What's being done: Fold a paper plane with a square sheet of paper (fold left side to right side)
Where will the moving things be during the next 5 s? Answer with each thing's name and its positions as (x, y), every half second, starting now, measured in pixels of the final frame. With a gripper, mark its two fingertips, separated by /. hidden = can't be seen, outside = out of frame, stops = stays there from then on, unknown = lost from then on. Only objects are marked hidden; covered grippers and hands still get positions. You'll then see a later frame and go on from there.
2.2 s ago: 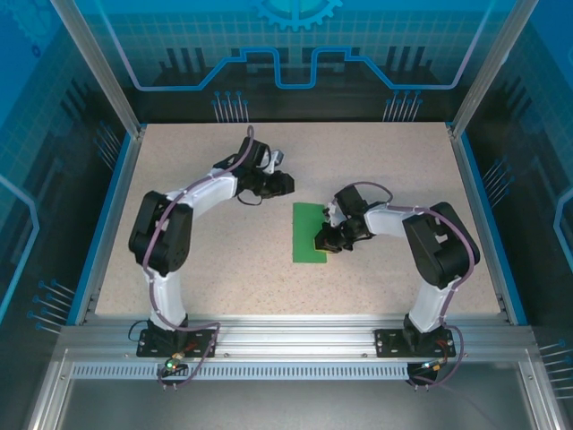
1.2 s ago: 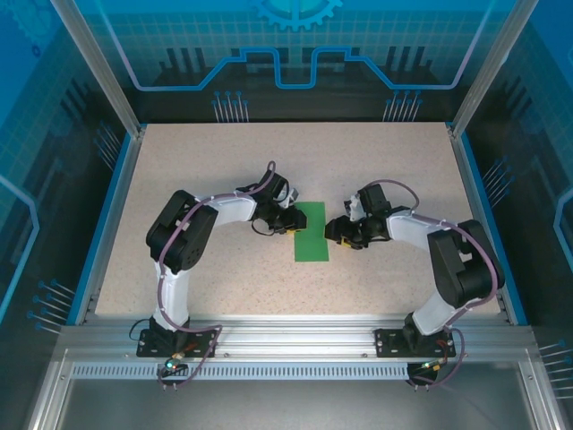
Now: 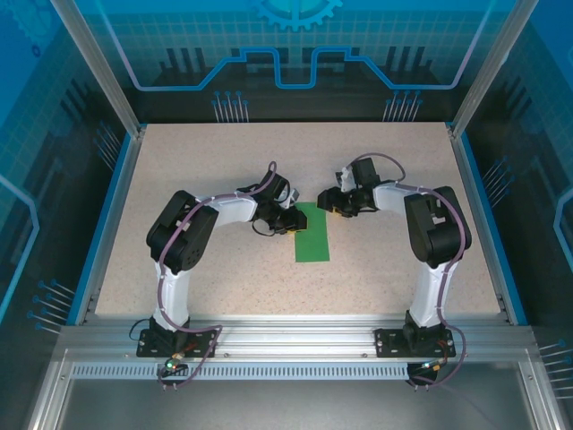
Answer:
robot's left gripper: (300, 230)/(306, 229) (300, 231)/(306, 229) (299, 231)/(306, 229) (299, 229)/(307, 227) (297, 226)/(311, 228) (316, 245)/(332, 260) (317, 245)/(333, 265) (318, 249)/(325, 257) (319, 250)/(319, 250) (312, 245)/(312, 245) (304, 238)/(304, 238)
robot's right gripper: (318, 206)/(329, 210) (316, 204)/(327, 208) (315, 205)/(324, 208) (316, 208)/(324, 211) (318, 209)/(322, 211) (319, 209)/(321, 210) (318, 206)/(320, 207) (318, 207)/(320, 209) (318, 207)/(323, 210) (336, 196)/(345, 199) (330, 245)/(330, 245)

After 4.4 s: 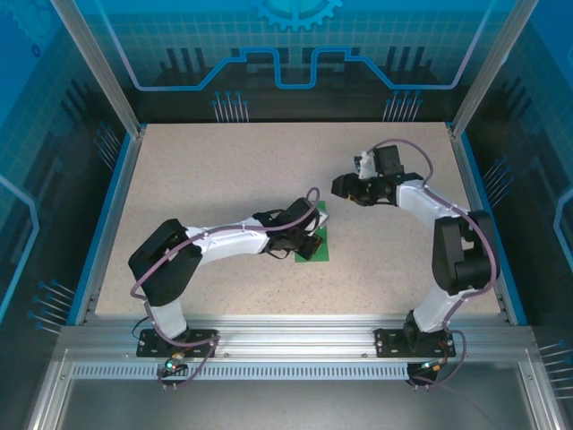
robot's left gripper: (314, 246)/(314, 246) (305, 239)/(305, 239) (300, 235)/(300, 235) (296, 237)/(296, 237) stops
robot's right gripper: (331, 191)/(342, 196) (333, 239)/(334, 239) (325, 252)/(325, 252) (326, 255)/(326, 255) (326, 255)/(326, 255) (326, 255)/(326, 255) (326, 255)/(326, 255) (324, 247)/(325, 247) (308, 230)/(308, 230) (305, 233)/(305, 233) (308, 236)/(308, 236)

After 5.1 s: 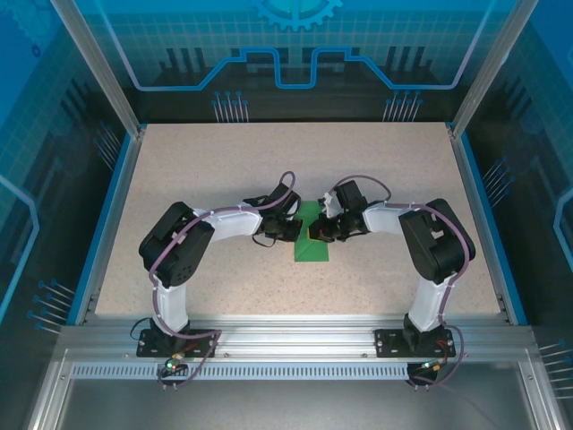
robot's left gripper: (294, 235)/(294, 235) (294, 235)/(294, 235) (289, 229)/(295, 230) (301, 245)/(305, 246) (303, 254)/(307, 254) (302, 253)/(306, 254) (301, 256)/(304, 257) (298, 260)/(301, 260) (295, 259)/(297, 260) (300, 257)/(301, 257) (300, 257)/(300, 257)

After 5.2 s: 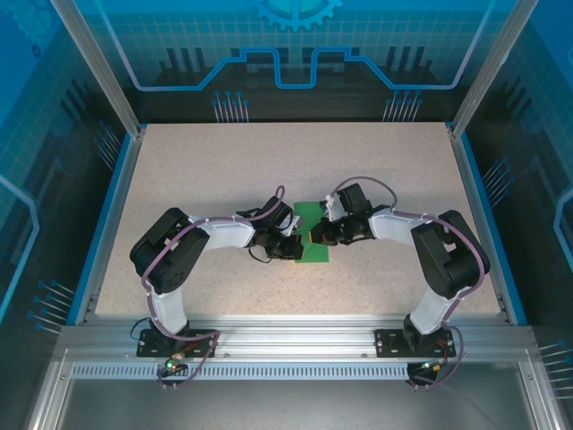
robot's left gripper: (300, 257)/(300, 257) (300, 257)/(300, 257) (300, 257)/(300, 257) (301, 255)/(301, 255) (302, 254)/(302, 254) (302, 253)/(302, 253) (302, 253)/(302, 253) (294, 246)/(303, 246) (292, 235)/(306, 235) (302, 228)/(310, 228) (303, 229)/(305, 229)
robot's right gripper: (310, 240)/(310, 240) (305, 249)/(305, 249) (306, 251)/(306, 251) (309, 248)/(309, 248) (317, 239)/(317, 239) (327, 231)/(327, 231) (332, 225)/(332, 225) (342, 215)/(346, 217) (344, 214)/(356, 220) (343, 219)/(355, 225) (330, 225)/(341, 230)

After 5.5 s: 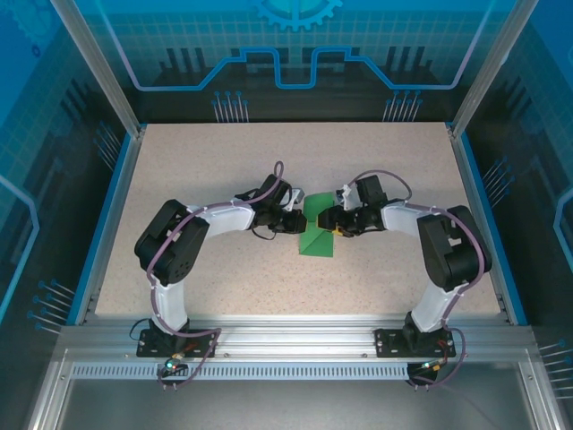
green paper sheet: (318, 225) (319, 223) (325, 175) (319, 166) (311, 165) (307, 172) (298, 205) (286, 219) (290, 229) (295, 229) (296, 229)
robot's left gripper: (302, 228)/(304, 228) (287, 223)/(302, 223) (273, 191)/(291, 190) (293, 180)/(301, 183) (297, 180)/(299, 182) (299, 189)/(299, 189) (292, 224)/(293, 224) (286, 230)/(286, 230) (291, 236)/(296, 238) (304, 227)/(323, 230) (270, 218)/(287, 213)
robot's right gripper: (317, 225)/(327, 229) (318, 225)/(318, 225) (330, 180)/(330, 180) (314, 173)/(314, 173) (313, 172)/(313, 172) (330, 172)/(337, 168) (377, 185)/(405, 189) (385, 194)/(416, 200) (381, 198)/(411, 204) (369, 208)/(391, 215) (330, 211)/(334, 212)

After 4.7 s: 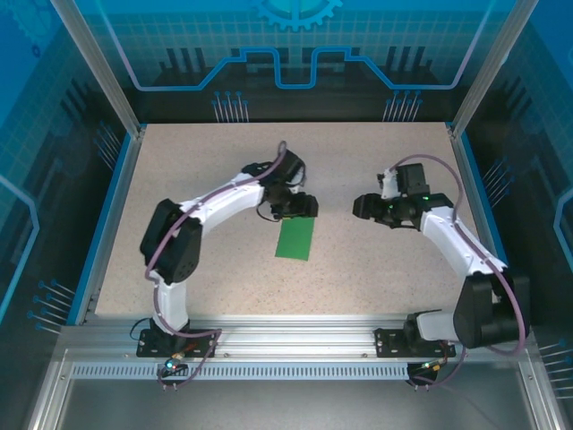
robot's left gripper: (293, 217)/(312, 216) (266, 225)/(284, 218) (267, 229)/(285, 222) (270, 234)/(286, 227) (274, 236)/(288, 230) (279, 238)/(290, 233) (282, 237)/(287, 234) (282, 238)/(286, 236) (284, 238)/(284, 238) (286, 239)/(286, 239) (289, 237)/(289, 237)
robot's right gripper: (355, 210)/(370, 214) (319, 208)/(321, 208) (310, 210)/(311, 210) (307, 209)/(308, 210) (307, 210)/(308, 210) (307, 210)/(308, 210) (307, 210)/(309, 210) (303, 209)/(309, 210) (307, 208)/(320, 207) (296, 255)/(311, 241) (292, 268)/(305, 249)

